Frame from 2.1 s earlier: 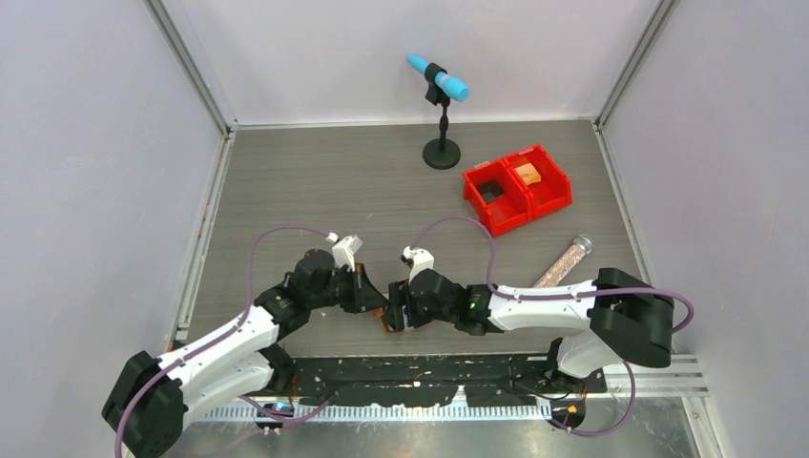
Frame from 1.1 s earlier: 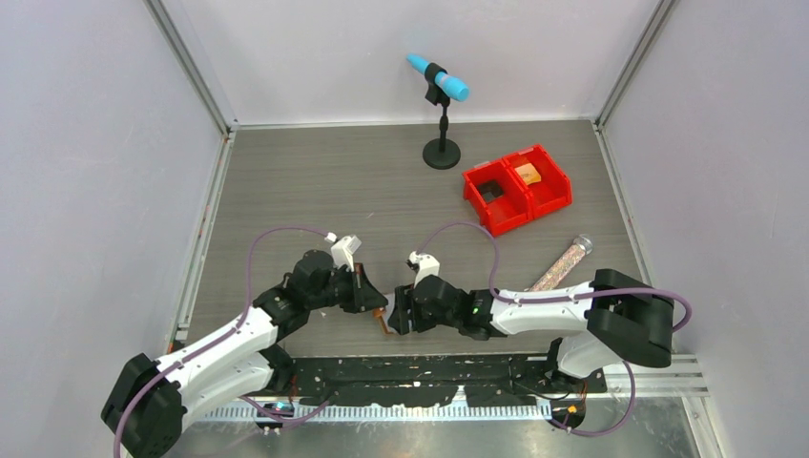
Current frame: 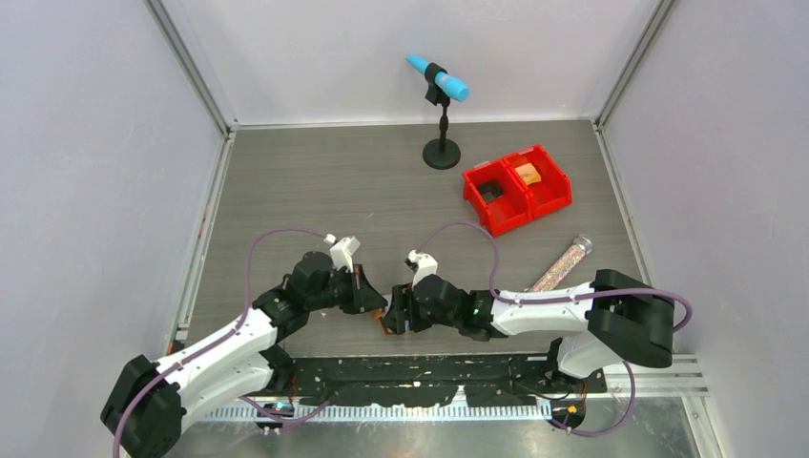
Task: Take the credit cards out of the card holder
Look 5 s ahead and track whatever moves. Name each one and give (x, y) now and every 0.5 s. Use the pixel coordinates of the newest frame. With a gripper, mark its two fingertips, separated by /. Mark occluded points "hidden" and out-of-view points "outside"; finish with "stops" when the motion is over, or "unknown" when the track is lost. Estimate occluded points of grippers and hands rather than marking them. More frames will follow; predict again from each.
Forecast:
robot's left gripper: (386, 301)/(386, 301) (385, 301)/(386, 301) (383, 303)/(383, 303) (381, 305)/(381, 305) (380, 305)/(381, 305) (380, 306)/(381, 306) (373, 309)/(379, 309) (355, 306)/(372, 305) (373, 316)/(376, 316) (381, 308)/(381, 308) (374, 308)/(375, 308)
robot's right gripper: (384, 321)/(403, 315) (389, 321)/(407, 316) (395, 316)/(413, 311) (399, 314)/(417, 309) (404, 310)/(422, 305) (412, 306)/(431, 301) (423, 298)/(442, 295) (409, 293)/(425, 288) (394, 297)/(410, 292) (392, 311)/(413, 302) (391, 322)/(410, 311)

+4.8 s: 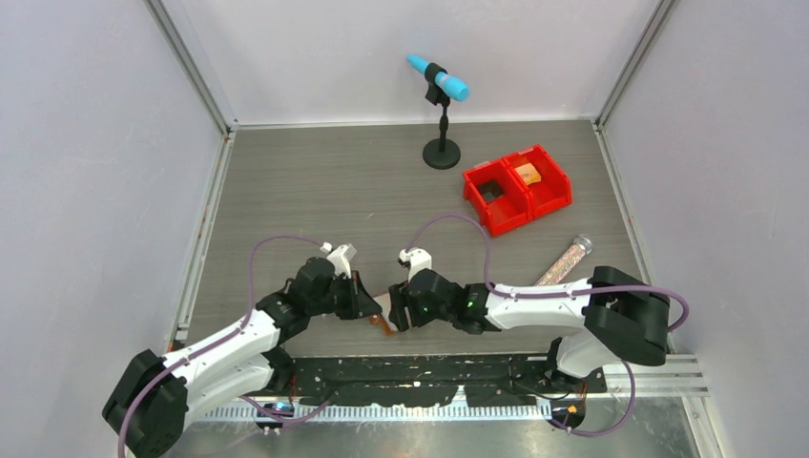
brown leather card holder: (403, 307) (400, 307) (397, 306) (397, 305) (397, 304) (397, 302) (397, 300) (395, 297) stops
robot's left gripper: (380, 307)/(380, 307) (372, 305)/(373, 305) (372, 304)/(373, 304) (372, 304)/(373, 304) (371, 303)/(371, 303) (369, 305)/(369, 305) (369, 307)/(369, 307) (372, 308)/(372, 307) (372, 307)/(372, 307) (362, 310)/(368, 310) (351, 311)/(368, 308)
robot's right gripper: (391, 317)/(412, 307) (389, 322)/(402, 315) (378, 323)/(390, 316) (377, 329)/(387, 324) (385, 322)/(385, 322) (390, 315)/(390, 315) (401, 308)/(401, 307) (402, 302)/(410, 298) (399, 298)/(412, 292) (392, 304)/(406, 296) (394, 280)/(406, 274)

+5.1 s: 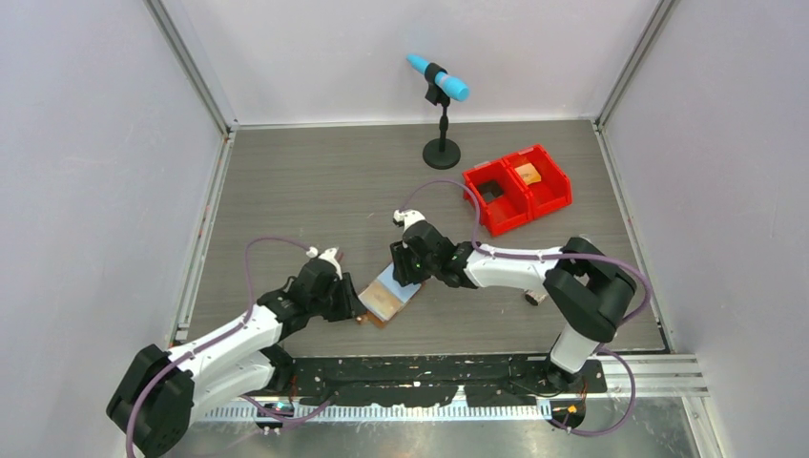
brown leather card holder: (391, 294) (399, 300) (411, 308) stops
gold credit card: (380, 300) (388, 305) (397, 311) (399, 312) (399, 312) (400, 314) (401, 315) (400, 315) (399, 315) hidden hidden
robot's left gripper: (358, 310)/(365, 308) (367, 308)/(368, 308) (369, 307)/(376, 306) (368, 302)/(380, 300) (372, 309)/(382, 307) (377, 310)/(379, 309) (379, 309)/(379, 309) (373, 304)/(381, 303) (370, 310)/(378, 308) stops
robot's right gripper: (395, 276)/(407, 271) (423, 294)/(428, 293) (431, 298)/(440, 295) (411, 306)/(420, 303) (404, 311)/(413, 308) (401, 312)/(409, 310) (395, 307)/(401, 305) (401, 304)/(411, 301) (390, 315)/(398, 311) (382, 326)/(391, 322) (384, 327)/(391, 324)

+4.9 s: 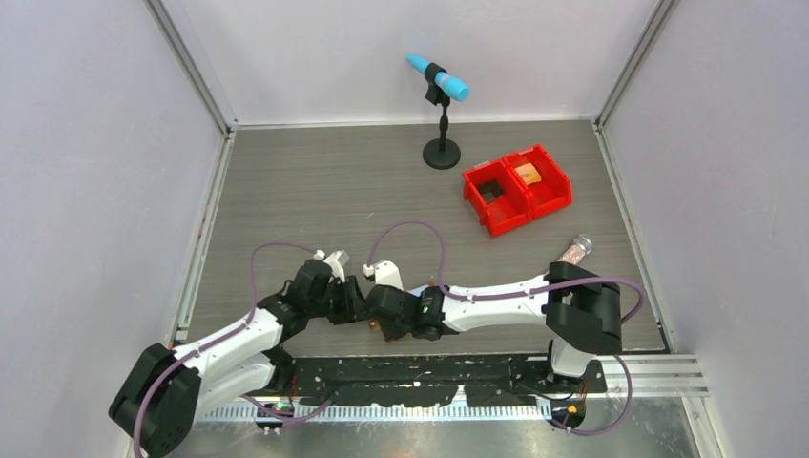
robot's right gripper: (383, 327)/(390, 324) (385, 327)/(392, 323) (384, 328)/(391, 324) (391, 323)/(392, 323) (392, 313)/(393, 312) (394, 311)/(396, 310) (393, 314)/(399, 311) (390, 324)/(405, 313) (395, 324)/(411, 311) stops

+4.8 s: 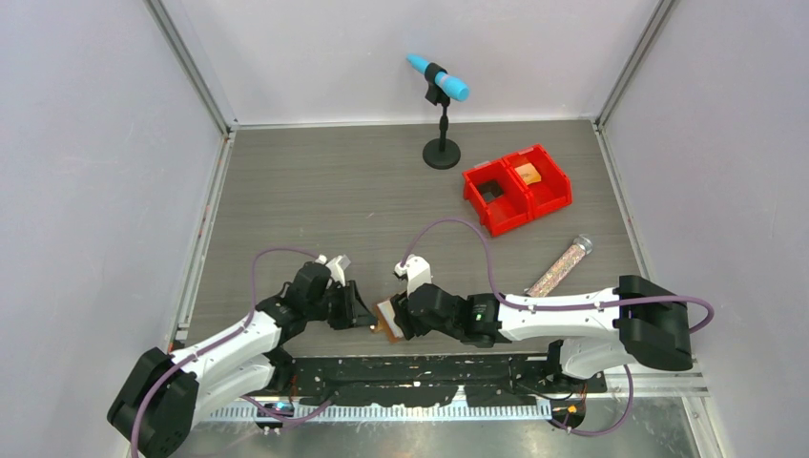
robot's left gripper: (371, 322)/(377, 321) (376, 321)/(376, 321) (378, 316)/(379, 316) (378, 316)/(378, 316) (377, 318)/(378, 317) (377, 318)/(377, 318) (376, 319)/(377, 319) (376, 319)/(377, 319) (375, 319)/(376, 319) (359, 303)/(370, 301) (377, 294)/(387, 293)
robot's right gripper: (396, 320)/(413, 308) (396, 323)/(412, 310) (397, 325)/(412, 314) (404, 319)/(413, 312) (408, 317)/(418, 311) (408, 314)/(428, 303) (411, 308)/(431, 297) (413, 309)/(436, 296) (410, 309)/(438, 292) (407, 300)/(421, 292) (423, 293)/(431, 290)

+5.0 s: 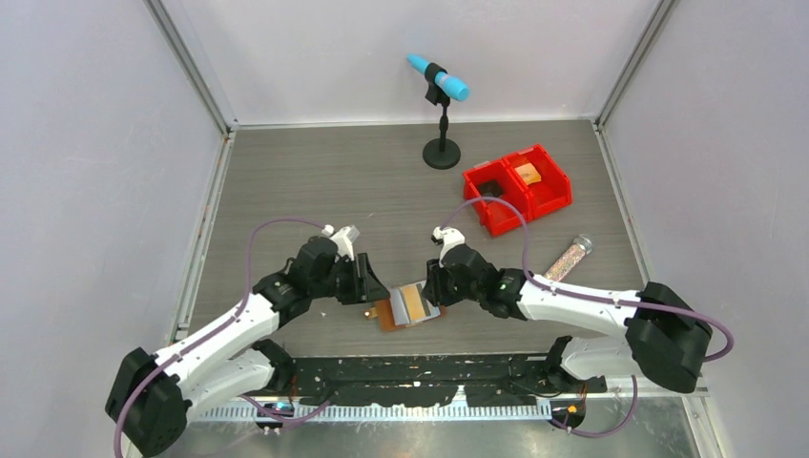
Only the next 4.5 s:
gold credit card: (415, 302) (414, 302) (413, 302) (413, 302) (410, 303) (407, 305) (407, 305) (407, 306) (403, 305) (393, 302)
robot's left gripper: (378, 295)/(389, 293) (392, 303)/(400, 301) (376, 300)/(385, 297) (396, 291)/(403, 289) (397, 299)/(405, 297) (396, 301)/(405, 299) (398, 307)/(403, 305) (401, 308)/(402, 307) (398, 306)/(399, 306) (388, 305)/(389, 305)

